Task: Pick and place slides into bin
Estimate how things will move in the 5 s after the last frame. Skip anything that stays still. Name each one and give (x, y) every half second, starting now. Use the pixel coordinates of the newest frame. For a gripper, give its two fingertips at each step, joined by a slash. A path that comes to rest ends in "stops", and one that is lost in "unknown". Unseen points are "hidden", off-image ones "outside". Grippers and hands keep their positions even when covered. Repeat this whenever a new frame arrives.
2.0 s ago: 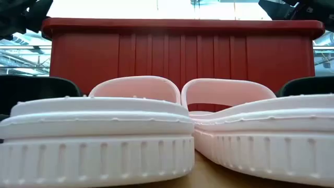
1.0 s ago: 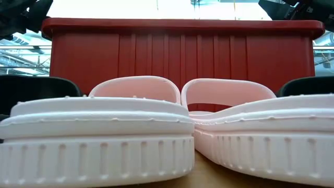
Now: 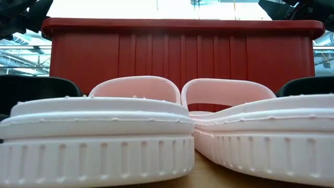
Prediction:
left gripper: (53, 1)/(38, 0) (57, 2)/(45, 0) (61, 4)/(51, 0) (66, 5)/(58, 0) (60, 1)/(44, 0) (63, 0)/(44, 0) (70, 0)/(52, 0) outside outside outside outside
right gripper: (259, 2)/(282, 0) (259, 2)/(283, 0) (259, 2)/(285, 0) (259, 2)/(286, 0) (267, 1)/(296, 0) (270, 0)/(299, 0) (270, 0)/(299, 0) outside outside outside outside

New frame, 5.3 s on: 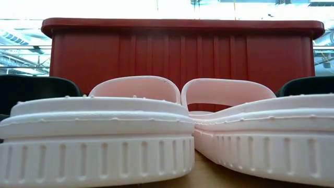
pink slide: (96, 133) (96, 133) (96, 133) (96, 133) (96, 133) (96, 133) (96, 133) (96, 133) (96, 133) (96, 133) (74, 132)
pink slide: (274, 133) (274, 133) (274, 133) (274, 133) (274, 133) (274, 133) (274, 133) (274, 133) (274, 133) (274, 133) (258, 137)
black slide: (325, 112) (325, 112) (325, 112) (325, 112) (325, 112) (325, 112) (325, 112) (325, 112) (325, 112) (325, 112) (319, 86)

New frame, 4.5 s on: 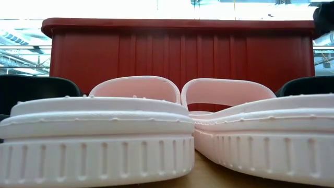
pink slide: (96, 133) (74, 132) (64, 131) stops
pink slide: (274, 133) (258, 137) (245, 138) stops
black slide: (325, 112) (319, 86) hidden hidden hidden hidden hidden hidden hidden (223, 18) hidden
right gripper: outside outside outside outside outside outside outside outside outside (220, 7)/(225, 8) (213, 29)/(218, 30)

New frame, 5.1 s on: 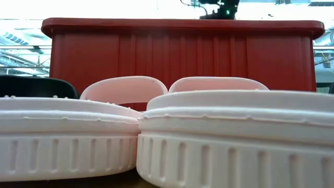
right gripper: (211, 34)/(216, 36) (211, 51)/(216, 52) (215, 63)/(220, 64) (219, 76)/(224, 77) (225, 83)/(230, 84) (229, 86)/(233, 87) (226, 85)/(235, 86) (224, 84)/(237, 86) (221, 84)/(240, 86) (220, 82)/(240, 84) (219, 65)/(236, 67)

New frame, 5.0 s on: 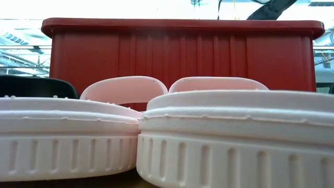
right gripper: (219, 65)/(236, 67) (217, 37)/(226, 44) (213, 5)/(220, 14) outside outside outside outside outside outside outside outside

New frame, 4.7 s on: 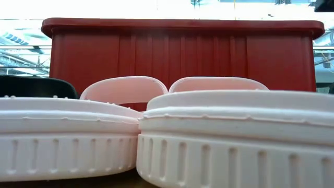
black slide: hidden hidden hidden (327, 85) (295, 30) (241, 3) hidden hidden hidden hidden hidden

